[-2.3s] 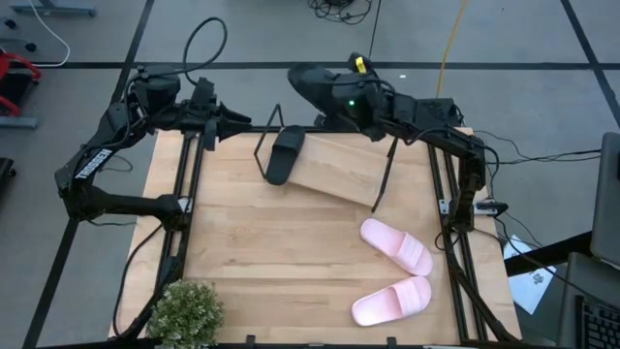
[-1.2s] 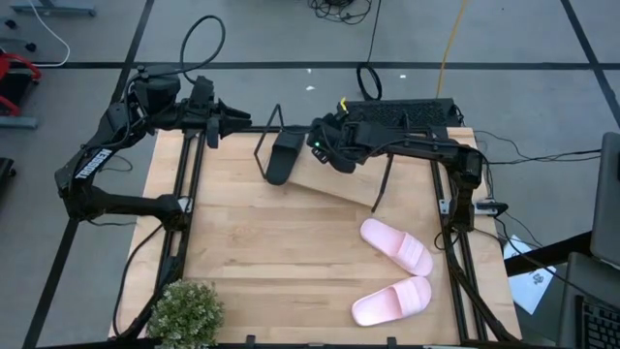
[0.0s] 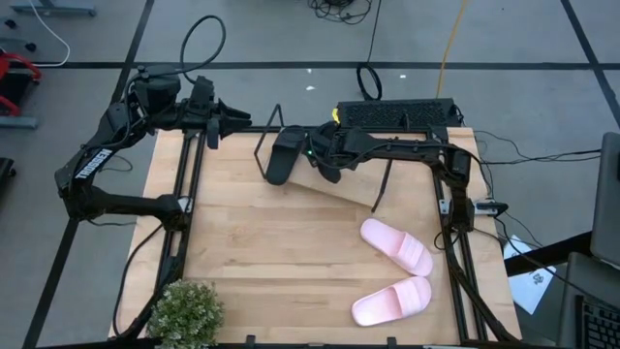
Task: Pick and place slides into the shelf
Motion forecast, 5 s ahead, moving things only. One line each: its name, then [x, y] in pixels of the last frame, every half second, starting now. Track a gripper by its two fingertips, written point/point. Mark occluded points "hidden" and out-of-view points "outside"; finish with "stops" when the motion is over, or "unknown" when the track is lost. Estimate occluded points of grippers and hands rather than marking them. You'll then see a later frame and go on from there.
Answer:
black slide sandal: [322, 153] [319, 154] [316, 156] [314, 157] [313, 159] [312, 161] stops
robot's left gripper: [250, 116]/[252, 122] [250, 119]/[251, 125] [250, 123]/[252, 129] [251, 127]/[253, 133] [251, 127]/[252, 133] [251, 127]/[253, 133] [251, 126]/[252, 133] [251, 126]/[252, 133] [251, 126]/[252, 133] [251, 127]/[252, 133] [249, 131]/[249, 139]
robot's right gripper: [332, 140]/[332, 140] [331, 144]/[331, 144] [326, 145]/[326, 145] [323, 146]/[324, 146] [321, 153]/[322, 152] [319, 153]/[321, 152] [314, 155]/[320, 153] [311, 154]/[317, 151] [309, 156]/[315, 153] [306, 150]/[312, 147] [295, 132]/[300, 126]

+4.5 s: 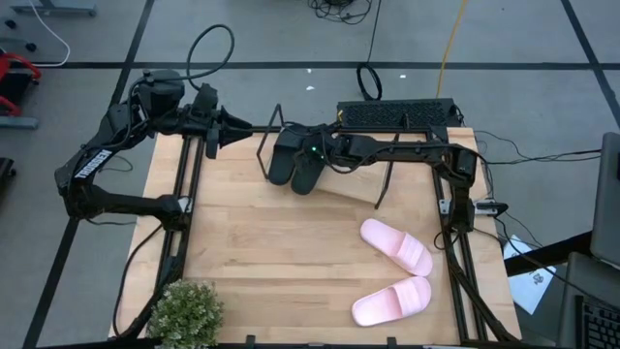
robot's left gripper: [251, 127]/[252, 133] [249, 131]/[249, 139] [257, 176]/[252, 187] [303, 231]/[297, 244] [347, 258]/[344, 271] [361, 257]/[359, 268] [363, 253]/[361, 265] [329, 229]/[330, 240] [326, 232]/[327, 243] [331, 232]/[332, 243] [332, 232]/[332, 242]
robot's right gripper: [306, 150]/[312, 147] [295, 132]/[300, 126] [329, 195]/[328, 182] [350, 209]/[349, 194] [407, 197]/[408, 180] [388, 215]/[386, 198] [384, 224]/[382, 208] [381, 235]/[378, 221] [419, 238]/[419, 229] [435, 266]/[439, 260] [421, 272]/[427, 271]

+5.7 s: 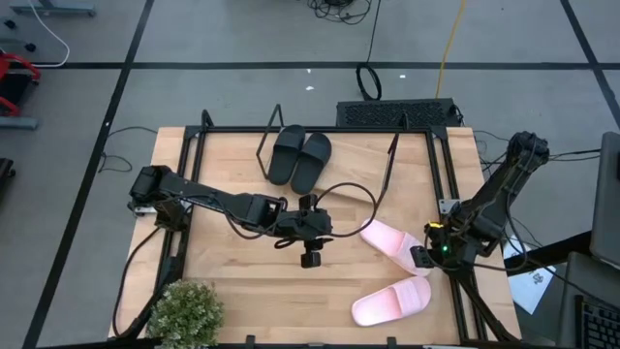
pink slide sandal: [397, 246] [397, 246] [397, 246] [397, 246] [397, 246] [392, 245] [388, 244] [387, 244] [387, 244] [385, 243] [381, 241]
robot's right gripper: [417, 267]/[423, 267] [417, 263]/[423, 262] [414, 259]/[420, 259] [414, 262]/[420, 261] [412, 260]/[418, 259] [406, 257]/[411, 256] [402, 254]/[408, 253] [401, 256]/[406, 255] [402, 259]/[407, 258] [399, 258]/[404, 257] [394, 255]/[399, 255]

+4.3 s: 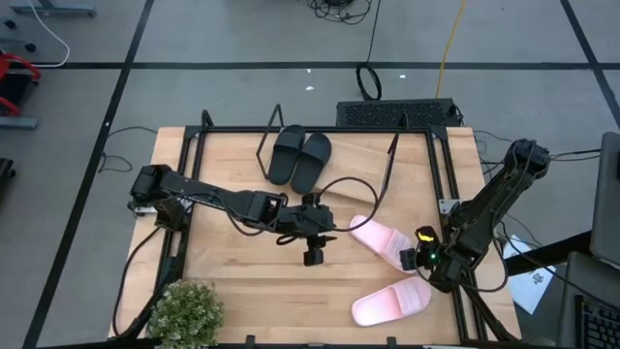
pink slide sandal: [387, 244] [382, 241] [379, 239] [378, 239] [376, 238] [375, 237] [373, 236] [371, 234] [369, 231] stops
robot's right gripper: [401, 260]/[407, 259] [395, 257]/[400, 256] [391, 253]/[396, 252] [390, 252]/[394, 251] [390, 251]/[393, 251] [388, 252]/[394, 251] [384, 249]/[390, 249] [381, 246]/[387, 246] [380, 242]/[385, 242] [379, 239]/[385, 239] [380, 237]/[383, 238]

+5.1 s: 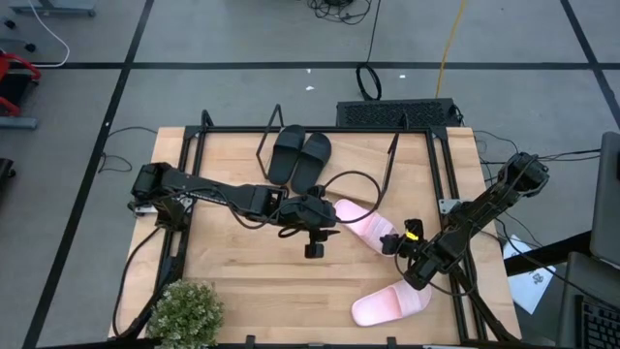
pink slide sandal: [368, 229] [368, 230] [363, 242] [360, 252] [360, 248] [353, 245] [347, 243] [345, 242] [342, 238] [333, 224] [333, 204]
robot's left gripper: [339, 221]/[339, 232] [339, 221]/[340, 232] [346, 235]/[346, 245] [338, 236]/[337, 247] [333, 229]/[330, 241] [342, 226]/[338, 237] [348, 232]/[344, 242] [350, 232]/[347, 241] [352, 236]/[349, 244] [343, 228]/[343, 228] [324, 197]/[324, 197]
robot's right gripper: [380, 237]/[382, 238] [381, 246]/[381, 246] [378, 256]/[378, 256] [379, 260]/[379, 260] [382, 255]/[382, 255] [374, 251]/[374, 251] [369, 247]/[369, 247] [368, 246]/[368, 246] [366, 244]/[366, 244] [366, 243]/[366, 243] [375, 237]/[373, 236]

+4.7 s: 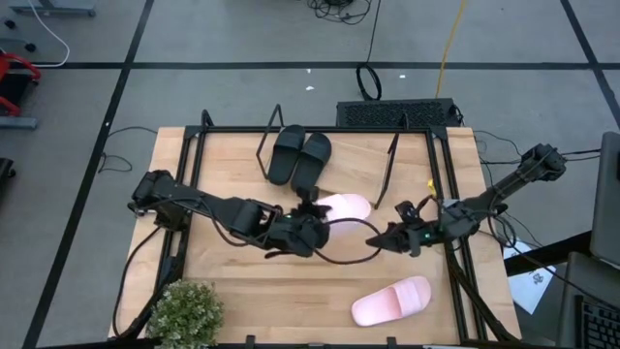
pink slide sandal: [329, 218] [335, 194] [340, 171] [347, 157] [347, 150] [346, 153] [344, 158] [343, 161] stops
robot's left gripper: [331, 211]/[331, 211] [329, 174]/[329, 174] [333, 150]/[333, 150] [344, 142]/[344, 142] [347, 135]/[347, 135] [342, 140]/[342, 140] [345, 145]/[345, 145] [343, 149]/[343, 149] [342, 153]/[342, 153] stops
robot's right gripper: [368, 244]/[367, 243] [379, 233]/[377, 232] [399, 227]/[396, 226] [443, 191]/[439, 189] [454, 183]/[450, 181] [454, 183]/[450, 181] [452, 185]/[447, 183] stops

